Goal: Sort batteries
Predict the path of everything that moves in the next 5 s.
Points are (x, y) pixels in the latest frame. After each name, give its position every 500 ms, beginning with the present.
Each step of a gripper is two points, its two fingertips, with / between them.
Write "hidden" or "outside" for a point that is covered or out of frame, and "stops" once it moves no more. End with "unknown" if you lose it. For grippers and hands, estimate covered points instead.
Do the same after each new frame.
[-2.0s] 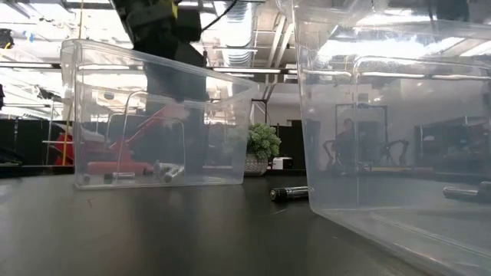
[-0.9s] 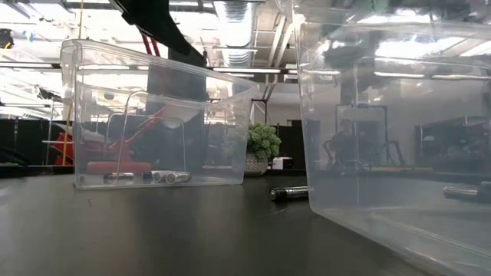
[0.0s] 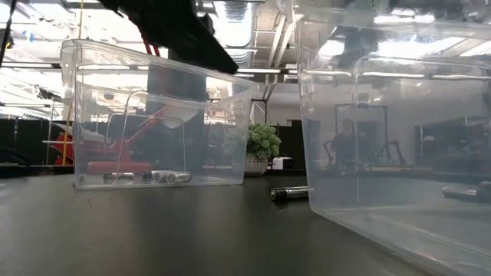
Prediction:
clear plastic bin: (160, 117) (160, 117) (160, 117) (169, 119) (169, 120) (168, 121) (167, 122) (167, 122) stops
black and silver battery: (292, 193) (292, 193) (292, 193) (292, 193) (292, 193) (289, 193) (271, 189) (250, 186) (250, 185) (256, 186) (238, 184)
black and silver battery: (179, 178) (179, 178) (179, 178) (188, 179) stops
black and silver battery: (119, 176) (119, 176) (119, 176) (130, 165) (133, 164) (134, 165) (133, 169) (132, 174) stops
black and silver battery: (157, 176) (157, 176) (157, 176) (166, 163) (168, 162) (168, 163) (167, 167) (167, 173) stops
robot's left gripper: (236, 69)/(231, 64) (244, 139)/(239, 141) (267, 164)/(270, 168) (271, 186)/(277, 193) (268, 187)/(275, 194) (271, 191)/(273, 193) (269, 197)/(269, 197) (267, 163)/(267, 163) (247, 142)/(249, 142) (248, 160)/(256, 164) (247, 176)/(258, 180)
robot's right gripper: (334, 67)/(337, 72) (351, 15)/(352, 25) (355, 3)/(355, 14) (353, 5)/(353, 15) (351, 4)/(351, 14) stops

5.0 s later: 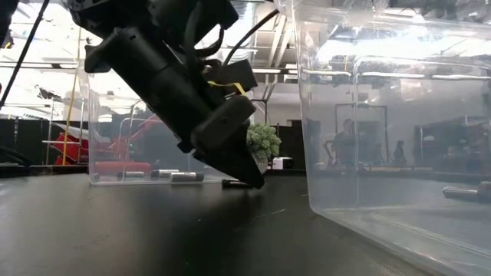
black and silver battery: (238, 184) (241, 182) (241, 183) (233, 183) (224, 183) (217, 183) (215, 184) (213, 184) (213, 184) (222, 184) (232, 185)
robot's left gripper: (247, 176)/(258, 180) (244, 171)/(251, 180) (256, 160)/(258, 173) (243, 178)/(243, 189) (231, 198)/(230, 207) (223, 172)/(217, 178) (219, 157)/(216, 163) (203, 165)/(206, 169) (205, 181)/(211, 185) (216, 178)/(217, 182) (219, 197)/(220, 201)

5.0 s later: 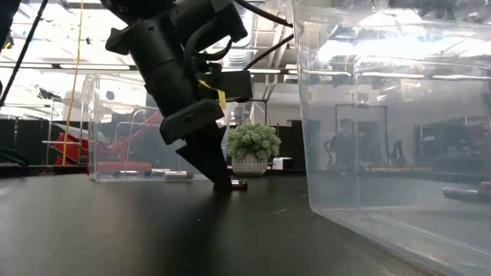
black and silver battery: (232, 185) (233, 186) (229, 185) (232, 155) (269, 159) (313, 176) (335, 175) (346, 174) stops
robot's left gripper: (219, 197)/(220, 201) (216, 203)/(216, 204) (221, 183)/(221, 183) (229, 163)/(229, 163) (229, 65)/(229, 64) (177, 67)/(177, 67) (185, 68)/(187, 68) (182, 68)/(185, 69) (182, 73)/(186, 74) (183, 73)/(186, 74) (190, 70)/(193, 70)
robot's right gripper: outside/(350, 9) outside/(350, 9) outside/(350, 9) outside/(350, 9) outside/(350, 9) outside/(351, 9) (338, 90)/(342, 92) (344, 138)/(350, 140) (353, 144)/(357, 145) (350, 127)/(354, 129) (374, 98)/(378, 102)

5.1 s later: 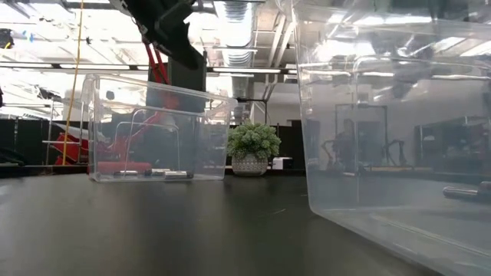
clear plastic bin: (410, 126) (410, 126) (410, 126) (410, 126) (410, 126) (410, 127) (406, 127) (394, 129) (365, 127) (329, 113) (283, 115)
robot's left gripper: (195, 67)/(198, 67) (224, 70)/(225, 68) (277, 44)/(274, 28) outside (306, 3)/outside (316, 20)/outside (324, 46)/(330, 10) (325, 39)/(326, 33) (289, 60)/(290, 56) (231, 88)/(232, 87) (198, 105)/(199, 105)
robot's right gripper: (385, 97)/(389, 101) (432, 92)/(433, 101) (430, 85)/(427, 94) (441, 84)/(434, 93) (436, 79)/(430, 90) (435, 78)/(429, 89) (435, 79)/(429, 89) (434, 80)/(428, 90) (433, 80)/(427, 90) (433, 80)/(426, 90) (428, 80)/(422, 90)

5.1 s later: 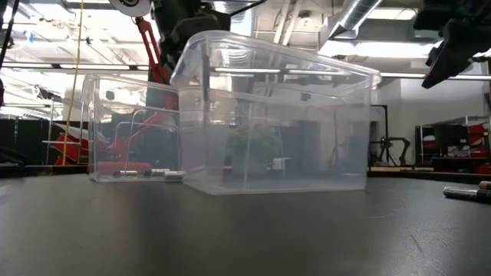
clear plastic bin: (273, 116) (259, 117) stops
black and silver battery: (468, 195) (468, 195) (468, 195) (470, 195) (473, 195) (468, 178) (435, 106) (354, 31) (254, 35) (217, 84) hidden
robot's left gripper: (189, 108)/(190, 108) (196, 94)/(201, 94) (212, 33)/(219, 26) (214, 21)/(220, 15) (213, 19)/(220, 12) outside outside (224, 9)/(227, 1) outside outside outside
robot's right gripper: (424, 82)/(417, 91) (408, 102)/(401, 112) (419, 138)/(419, 146) (456, 201)/(460, 201) (461, 212)/(463, 211) (460, 197)/(460, 197) (434, 115)/(434, 115) (336, 10)/(336, 10) (237, 28)/(237, 28) (193, 80)/(194, 81) (206, 57)/(213, 66)

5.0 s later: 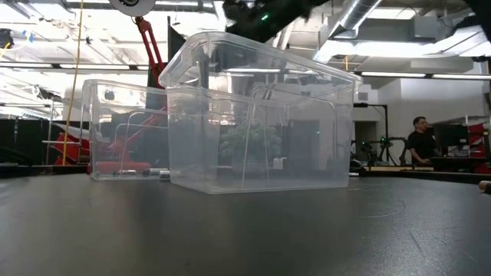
copper and black battery: (487, 186) (487, 186) (487, 186) (487, 186) (487, 186) (480, 183) (471, 179) (447, 139) (414, 75) (364, 51) (315, 53)
robot's left gripper: outside outside (199, 6)/outside (201, 10)/(206, 1) stops
robot's right gripper: (206, 57)/(213, 66) (287, 26)/(291, 39) (390, 89)/(396, 100) (453, 145)/(472, 152) (473, 181)/outside (484, 202)/outside (487, 200)/(489, 199) (458, 144)/(458, 145) (432, 61)/(431, 63) (329, 28)/(329, 30) (312, 60)/(314, 67)

